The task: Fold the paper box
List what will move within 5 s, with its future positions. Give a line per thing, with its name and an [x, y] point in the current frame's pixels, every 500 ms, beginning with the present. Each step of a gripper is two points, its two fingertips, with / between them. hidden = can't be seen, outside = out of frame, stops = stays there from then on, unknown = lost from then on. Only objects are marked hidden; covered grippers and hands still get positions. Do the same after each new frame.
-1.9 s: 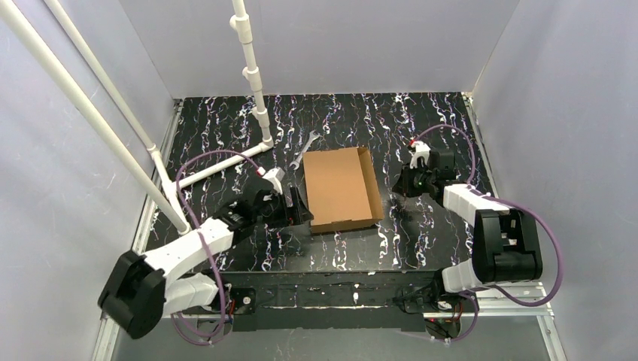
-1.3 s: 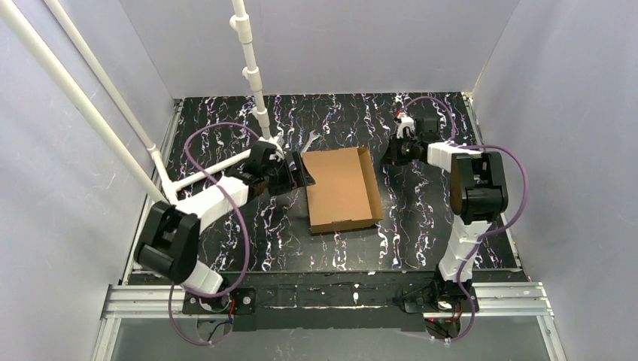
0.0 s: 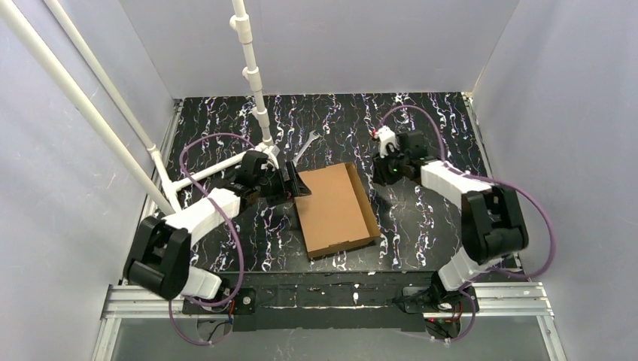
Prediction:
robot's left gripper: [293, 198]/[310, 193] [286, 223]/[305, 222] [290, 241]/[311, 240] [288, 241]/[308, 238] [297, 240]/[317, 237] [311, 234]/[322, 232] [306, 227]/[321, 225] [307, 242]/[322, 238] [314, 244]/[324, 240] [307, 240]/[325, 237] [285, 208]/[308, 201]
robot's right gripper: [373, 180]/[379, 176] [383, 205]/[392, 189] [389, 213]/[397, 197] [393, 212]/[399, 200] [386, 214]/[387, 212] [373, 225]/[374, 224] [388, 216]/[389, 213] [386, 232]/[386, 231] [374, 235]/[374, 235] [387, 223]/[387, 222] [388, 174]/[389, 174]

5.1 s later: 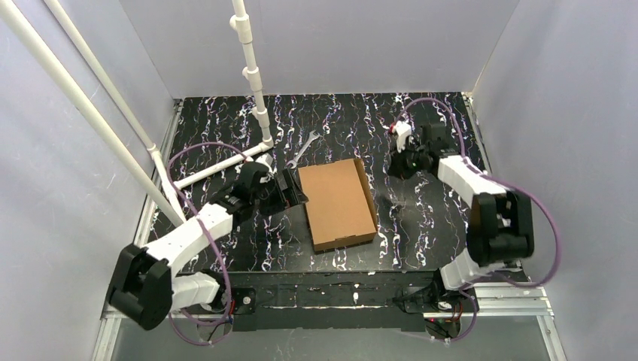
robot's left gripper: [286, 207]/[308, 201] [292, 192]/[313, 185] [305, 184]/[316, 180] [299, 191]/[316, 185] [299, 216]/[315, 214] [307, 234]/[324, 230] [314, 228]/[333, 225] [303, 202]/[323, 195] [300, 201]/[320, 195] [292, 222]/[309, 214] [299, 223]/[315, 215]
robot's right gripper: [387, 173]/[388, 173] [365, 162]/[366, 162] [353, 167]/[353, 167] [370, 167]/[374, 165] [387, 199]/[391, 193] [381, 219]/[382, 218] [389, 205]/[391, 203] [363, 177]/[364, 176] [384, 162]/[393, 156] [368, 188]/[382, 180] [357, 193]/[370, 190]

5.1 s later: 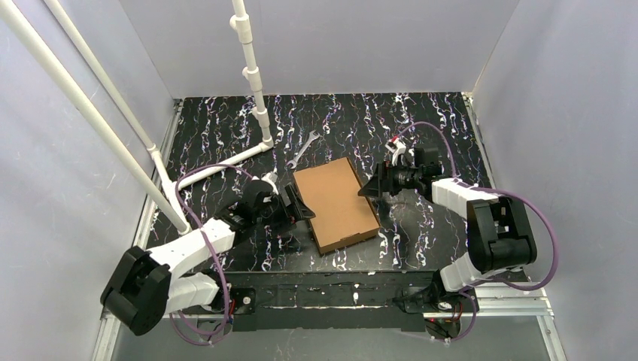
brown cardboard box: [336, 204] [336, 204] [339, 203] [345, 196] [353, 183] [362, 192] [380, 217] [382, 218] [375, 212] [362, 202] [361, 200]
robot's left gripper: [298, 224]/[314, 216] [306, 217]/[319, 210] [312, 214]/[325, 209] [320, 208]/[333, 202] [330, 201]/[342, 194] [325, 204]/[337, 197] [318, 200]/[330, 193] [307, 207]/[320, 201] [314, 203]/[325, 201] [321, 209]/[331, 208] [303, 193]/[317, 193]
robot's right gripper: [359, 192]/[372, 189] [353, 195]/[365, 192] [355, 192]/[363, 190] [362, 176]/[366, 175] [363, 163]/[367, 159] [352, 163]/[355, 159] [328, 213]/[329, 206] [362, 203]/[364, 187] [424, 215]/[424, 215] [410, 217]/[410, 217] [416, 168]/[422, 164]

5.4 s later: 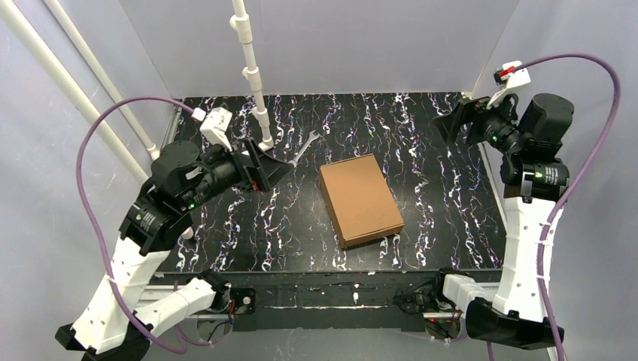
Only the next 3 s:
robot's left gripper: [271, 161]/[293, 167] [260, 168]/[284, 176] [256, 170]/[281, 178] stops
robot's right gripper: [434, 118]/[465, 111] [439, 121]/[471, 116] [438, 122]/[470, 118] stops

